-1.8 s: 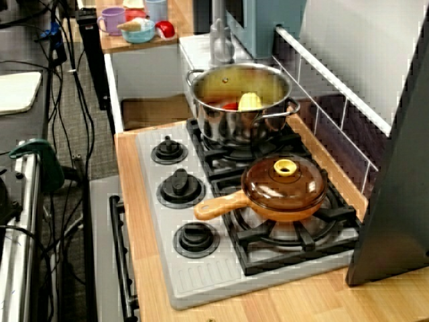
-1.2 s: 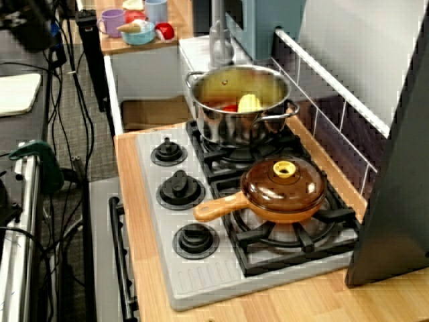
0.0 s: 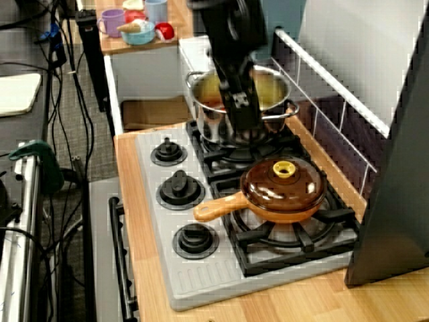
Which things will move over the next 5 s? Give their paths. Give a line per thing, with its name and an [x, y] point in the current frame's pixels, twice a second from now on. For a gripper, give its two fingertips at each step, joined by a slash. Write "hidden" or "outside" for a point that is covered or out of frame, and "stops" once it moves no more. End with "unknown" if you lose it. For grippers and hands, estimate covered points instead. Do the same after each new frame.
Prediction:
black robot gripper: [249, 131]/[236, 109] [297, 153]/[281, 128] [302, 163]/[286, 137] [296, 174]/[280, 148] [293, 179]/[278, 153] [294, 176]/[279, 150] [292, 183]/[277, 157] [293, 183]/[278, 156] [295, 184]/[280, 158] [294, 183]/[280, 158] [291, 182]/[280, 162]

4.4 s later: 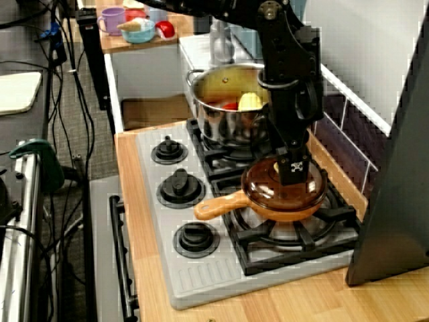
transparent lid with yellow knob: [284, 182] [282, 182] [281, 182] [275, 165] [267, 136] [258, 108] [247, 83] [235, 60] [227, 51] [228, 54] [225, 60]
black robot gripper: [295, 183]/[280, 158] [292, 182]/[280, 162] [288, 181]/[280, 165] [282, 162]/[275, 149] [273, 131]/[267, 119] [263, 103]/[256, 92] [251, 78]/[244, 68] [239, 55]/[232, 47] [231, 46]/[223, 38] [232, 49]/[224, 41] [229, 55]/[221, 47]

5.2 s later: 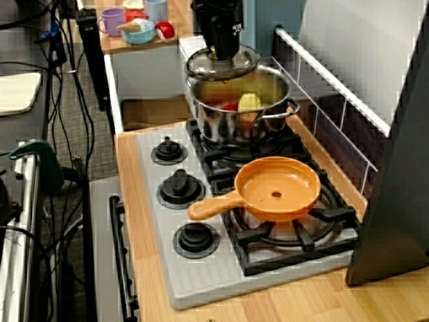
transparent lid with yellow knob: [223, 63] [213, 64] [206, 56] [207, 58] [208, 60] [209, 63] [210, 66] [209, 70] [208, 73] stops
black robot gripper: [227, 58]/[219, 50] [217, 59]/[209, 51] [210, 52]/[202, 44] [211, 54]/[204, 46] [213, 56]/[205, 48] [214, 59]/[206, 51] [215, 62]/[207, 54] [214, 66]/[206, 58] [214, 69]/[206, 61] [216, 71]/[202, 61] [219, 74]/[198, 58]

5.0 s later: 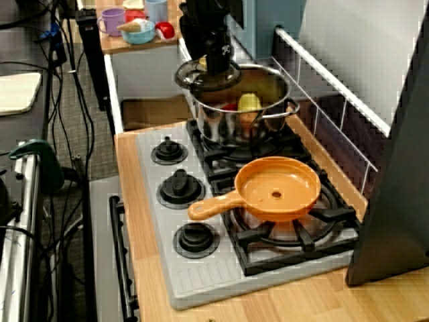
transparent lid with yellow knob: [208, 74] [208, 74] [208, 74] [207, 74] [190, 78] hidden hidden hidden hidden hidden hidden
black robot gripper: [219, 74]/[198, 58] [219, 72]/[198, 56] [219, 70]/[198, 55] [216, 69]/[200, 57] [211, 65]/[204, 60] [212, 67]/[204, 60] [217, 78]/[202, 65] [233, 80]/[214, 62] [243, 97]/[225, 76] [235, 126]/[219, 103] [227, 155]/[212, 131]

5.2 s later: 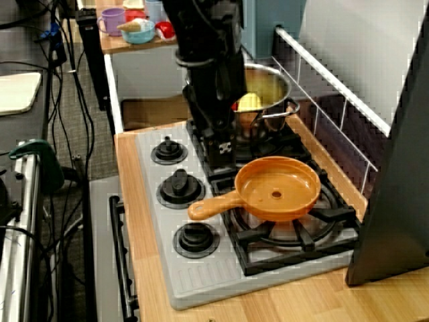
orange frying pan: [267, 192] [267, 192] [267, 192] [267, 192] [267, 192] [267, 192] [267, 192] [266, 192] [265, 190] [263, 185] [265, 177]
black robot gripper: [223, 167]/[210, 142] [223, 182]/[210, 157] [223, 198]/[210, 172] [224, 210]/[211, 184] [227, 212]/[214, 186] [227, 219]/[214, 193] [228, 229]/[215, 204] [227, 232]/[216, 212] [223, 227]/[216, 212] [221, 221]/[215, 206] [222, 213]/[216, 199]

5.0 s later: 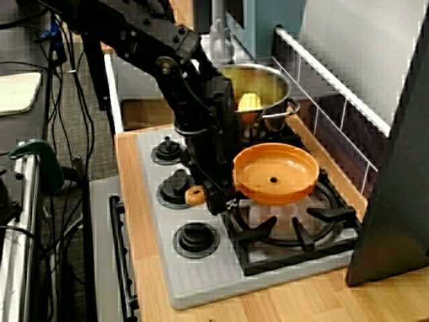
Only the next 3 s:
orange frying pan: [265, 177] [267, 164] [270, 153] [275, 138] [279, 120] [282, 98] [285, 80]
black robot gripper: [222, 213]/[216, 199] [222, 200]/[216, 185] [225, 189]/[219, 174] [230, 173]/[223, 159] [233, 156]/[226, 142] [235, 134]/[228, 120] [237, 117]/[230, 103]

